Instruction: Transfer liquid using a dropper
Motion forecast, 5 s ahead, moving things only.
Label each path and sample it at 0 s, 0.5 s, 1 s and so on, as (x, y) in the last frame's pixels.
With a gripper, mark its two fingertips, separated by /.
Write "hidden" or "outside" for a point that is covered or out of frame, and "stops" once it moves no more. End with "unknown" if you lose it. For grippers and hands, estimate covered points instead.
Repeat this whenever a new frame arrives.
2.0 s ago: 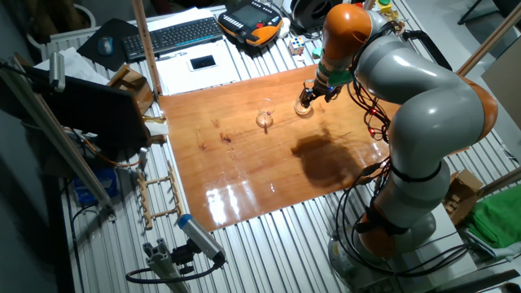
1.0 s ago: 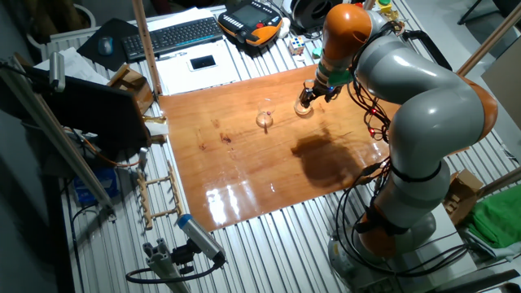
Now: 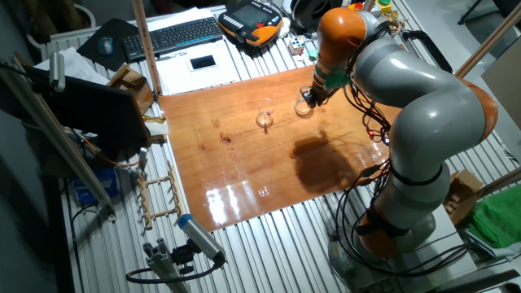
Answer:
gripper: (310, 106)/(317, 104) (313, 105)/(313, 105) (309, 107)/(309, 107) (301, 109)/(301, 109) (297, 110)/(297, 110) (292, 113)/(292, 113) (284, 114)/(284, 114) stops

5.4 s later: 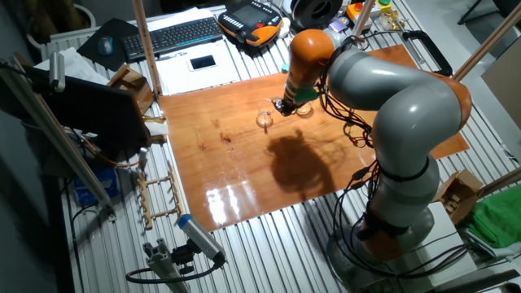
gripper: (285, 113)/(285, 113) (278, 112)/(281, 112) (269, 114)/(275, 113) (267, 115)/(273, 114) stops

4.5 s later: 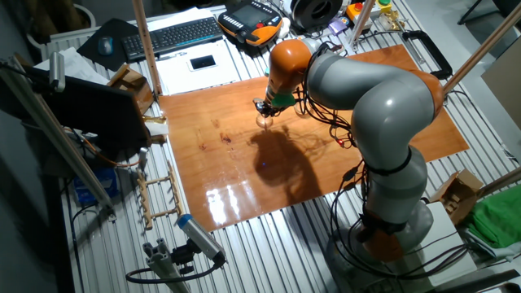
clear dropper with red bulb: (266, 117) (266, 117) (266, 117) (266, 117) (266, 117) (266, 117) (266, 114) (268, 111) (272, 110) (277, 110) (279, 109)
gripper: (266, 115)/(269, 114) (266, 115)/(269, 114) (267, 114)/(269, 114) (267, 114)/(268, 114) (268, 114)/(268, 114) (269, 114)/(269, 114) (270, 109)/(271, 109) (273, 107)/(273, 107) (277, 105)/(278, 105) (281, 104)/(282, 105) (281, 104)/(282, 104)

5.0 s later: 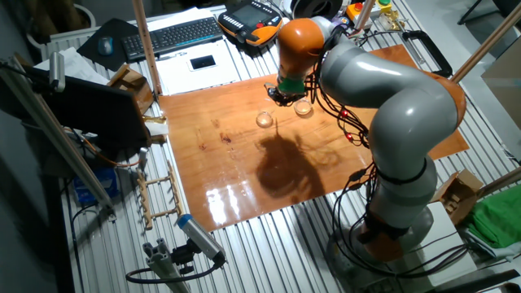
clear dropper with red bulb: (279, 109) (279, 109) (279, 109) (282, 107) (296, 100) (305, 97) stops
gripper: (281, 104)/(282, 104) (281, 104)/(282, 104) (281, 104)/(281, 104) (282, 103)/(283, 103) (296, 94)/(296, 94) (307, 91)/(308, 91) (309, 93)/(310, 93) (308, 93)/(309, 94) stops

